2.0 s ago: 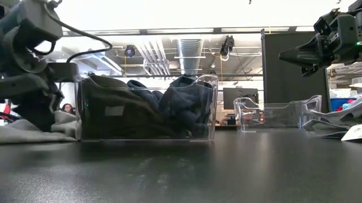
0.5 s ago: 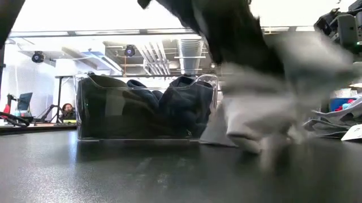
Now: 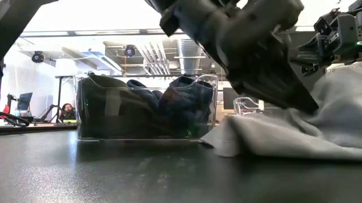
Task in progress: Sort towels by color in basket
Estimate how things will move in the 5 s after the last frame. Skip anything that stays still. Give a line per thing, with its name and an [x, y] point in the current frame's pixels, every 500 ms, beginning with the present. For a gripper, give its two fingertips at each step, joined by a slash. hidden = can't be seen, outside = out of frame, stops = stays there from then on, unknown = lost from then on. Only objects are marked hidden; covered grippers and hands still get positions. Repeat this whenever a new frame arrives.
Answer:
plain gray towel: [303, 124] [300, 130] [300, 130] [300, 131] [295, 131] [283, 87] [278, 88] [275, 103] [273, 118] stops
left gripper: [310, 114]/[318, 108] [220, 28]/[227, 9] [118, 4]/[125, 0] [104, 1]/[99, 0] [113, 2]/[102, 0] [117, 3]/[106, 0] [116, 9]/[103, 0] [114, 15]/[98, 0] [113, 22]/[93, 0] [114, 23]/[98, 0] [111, 21]/[92, 0]
right gripper: [279, 57]/[279, 55] [276, 46]/[277, 42] [274, 59]/[280, 58] [282, 105]/[301, 109] [288, 133]/[295, 138] [266, 76]/[270, 79] [262, 76]/[267, 78] [265, 95]/[270, 96] [268, 114]/[274, 114] [262, 108]/[277, 107] [263, 103]/[278, 102]

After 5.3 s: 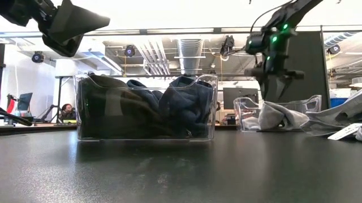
plain gray towel: [274, 117] [274, 120] [272, 120] [271, 120] [265, 119] stops
gray towel with white tag: [345, 118] [345, 118] [345, 118] [345, 118] [345, 118] [345, 119] [346, 123] [337, 124] [279, 77] [270, 83] [277, 106]
clear plastic basket: [278, 115] [277, 115] [275, 114] [274, 114] [269, 114] stops
left gripper: [110, 21]/[88, 0] [110, 19]/[88, 0] [109, 20]/[88, 0] [109, 20]/[88, 0] [109, 20]/[88, 0] [105, 20]/[83, 0] [96, 8]/[81, 0] [93, 0]/[82, 0] [102, 0]/[89, 0] stops
right gripper: [264, 100]/[279, 99] [264, 114]/[280, 114] [261, 106]/[278, 108] [279, 89]/[294, 91] [297, 101]/[312, 95] [335, 103]/[342, 99] [361, 116]/[361, 114] [350, 123]/[354, 122] [278, 69]/[283, 69] [267, 78]/[271, 79] [273, 106]/[278, 106]

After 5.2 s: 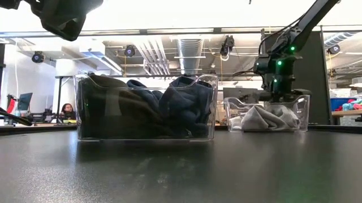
left gripper: [103, 1]/[90, 0] [102, 2]/[90, 0] [102, 3]/[90, 0] [101, 2]/[90, 0] [105, 1]/[92, 0] [105, 1]/[92, 0] [105, 1]/[92, 0] [101, 0]/[90, 0] [109, 0]/[99, 0] [127, 0]/[114, 0] [136, 1]/[123, 0]
right gripper: [276, 117]/[281, 117] [271, 111]/[280, 111] [268, 109]/[280, 108] [272, 116]/[283, 115] [273, 99]/[286, 96] [271, 114]/[282, 113] [268, 110]/[282, 108] [290, 98]/[300, 99] outside outside outside

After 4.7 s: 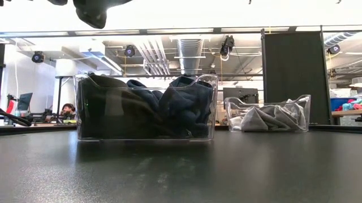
off-white waffle towel: hidden hidden [303, 90] [258, 65] [246, 96] [245, 107] [246, 110] [246, 113] [245, 117] [247, 115] [247, 114]
left gripper: [134, 0]/[120, 0] [137, 1]/[124, 0] [136, 5]/[124, 0] [135, 17]/[124, 1] [135, 19]/[124, 1] [133, 22]/[123, 2] [131, 27]/[122, 2] [123, 24]/[113, 2] [92, 0]/[82, 0] [79, 3]/[72, 0] [84, 23]/[75, 11]
right gripper: outside outside [290, 73]/[294, 75] [255, 46]/[258, 48] [247, 82]/[251, 83] [244, 91]/[252, 92] [243, 90]/[254, 90] [241, 96]/[255, 96] [242, 117]/[257, 117] [242, 88]/[254, 89] [251, 76]/[256, 80]

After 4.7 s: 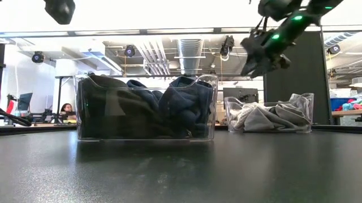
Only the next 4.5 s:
left gripper: [75, 5]/[68, 0] [90, 36]/[80, 19] [88, 33]/[79, 18] [85, 35]/[79, 20] [92, 48]/[86, 38] [93, 52]/[88, 43] [94, 53]/[88, 44] [95, 57]/[91, 51] [95, 61]/[91, 54] [95, 61]/[91, 55]
right gripper: [241, 76]/[251, 78] [259, 76]/[259, 81] [267, 51]/[268, 53] [282, 47]/[283, 46] [281, 47]/[282, 45] [280, 51]/[281, 49] [280, 55]/[280, 53] stops

